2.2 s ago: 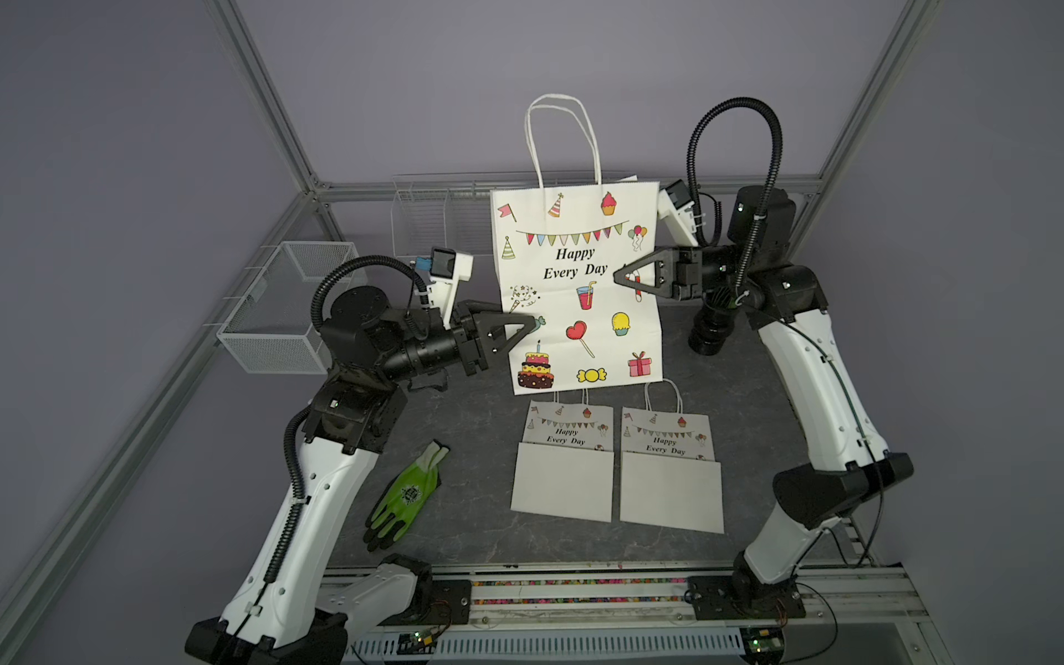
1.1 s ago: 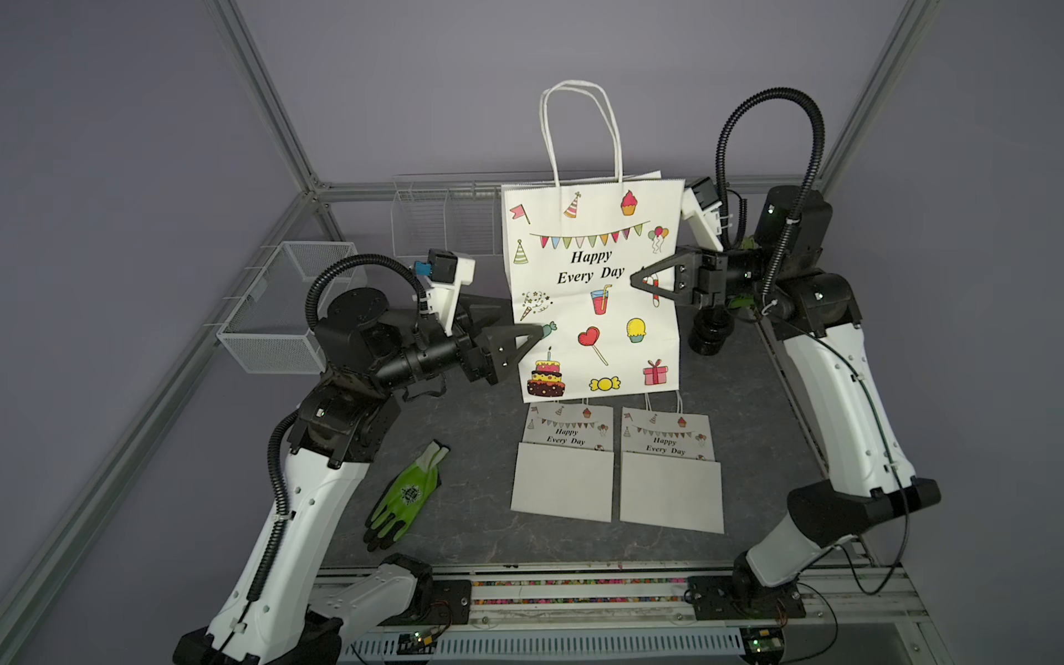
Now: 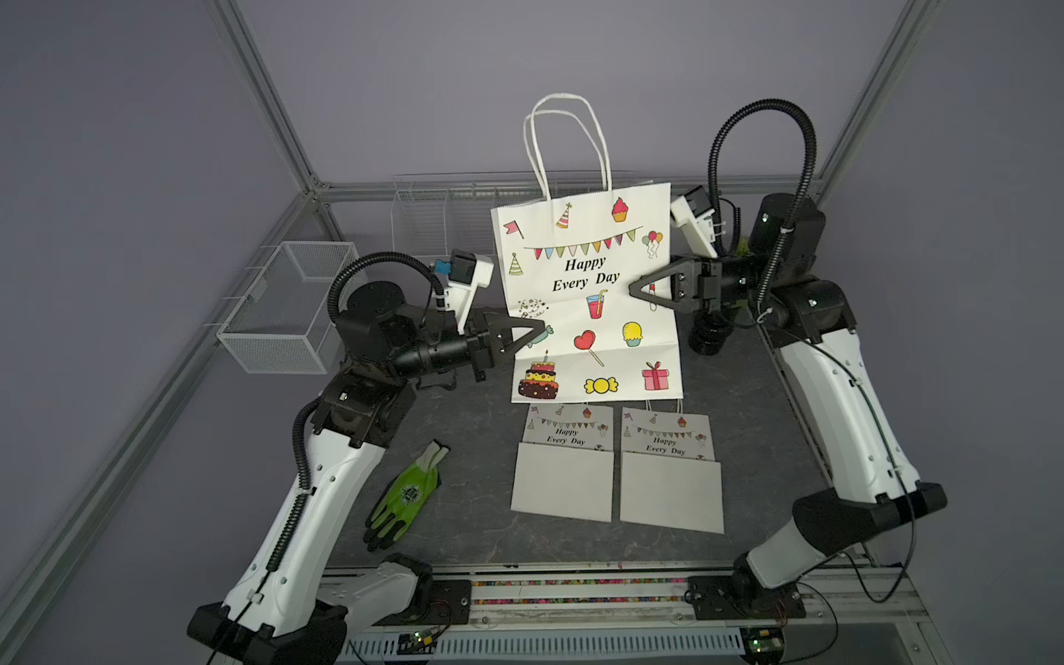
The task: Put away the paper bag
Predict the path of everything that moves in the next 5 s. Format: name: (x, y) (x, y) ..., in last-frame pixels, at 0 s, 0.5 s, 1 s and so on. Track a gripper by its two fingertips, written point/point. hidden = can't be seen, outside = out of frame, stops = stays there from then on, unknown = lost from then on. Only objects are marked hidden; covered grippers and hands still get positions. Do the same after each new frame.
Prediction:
white Happy Every Day paper bag: (588, 289) (587, 288) (595, 280) (602, 272) (610, 264) (595, 283) (593, 286) (591, 289) (593, 294) (591, 299) (588, 318)
robot's left gripper: (542, 325)/(542, 325) (541, 326)/(542, 326) (540, 335)/(541, 338) (492, 315)/(518, 342) (538, 343)/(553, 369) (546, 332)/(551, 349) (548, 339)/(549, 339) (541, 336)/(542, 336) (544, 338)/(544, 338) (544, 339)/(544, 340) (494, 326)/(529, 341)
robot's right gripper: (628, 291)/(623, 289) (632, 320)/(624, 315) (625, 330)/(625, 330) (633, 326)/(633, 326) (644, 301)/(644, 301) (631, 316)/(630, 315) (635, 319)/(632, 318) (664, 344)/(645, 323) (642, 352)/(630, 330) (622, 332)/(622, 331) (617, 339)/(617, 339)

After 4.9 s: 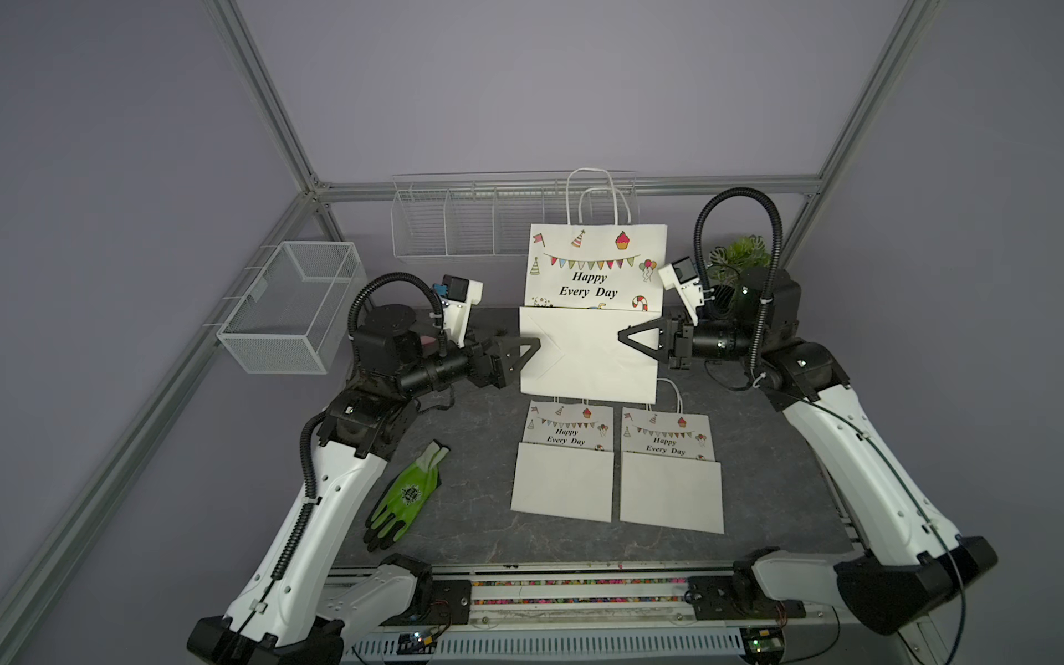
white Happy Every Day paper bag: (593, 309) (565, 351) (507, 372) (488, 374) (485, 383) stops
robot's left gripper: (511, 329)/(539, 345) (424, 318)/(474, 326) (413, 324)/(464, 329) (411, 324)/(462, 329) (418, 323)/(467, 326) (413, 323)/(464, 324) (402, 333)/(454, 325) (410, 372)/(457, 368) (412, 409)/(453, 407) (405, 393)/(446, 388) (407, 395)/(448, 390)
robot's right gripper: (619, 336)/(619, 336) (585, 364)/(586, 364) (522, 377)/(523, 377) (500, 382)/(501, 383) (499, 388)/(509, 392) (506, 379)/(530, 387) (536, 346)/(567, 346) (677, 352)/(714, 355) (707, 400)/(744, 404) (710, 391)/(746, 397) (700, 390)/(735, 394)

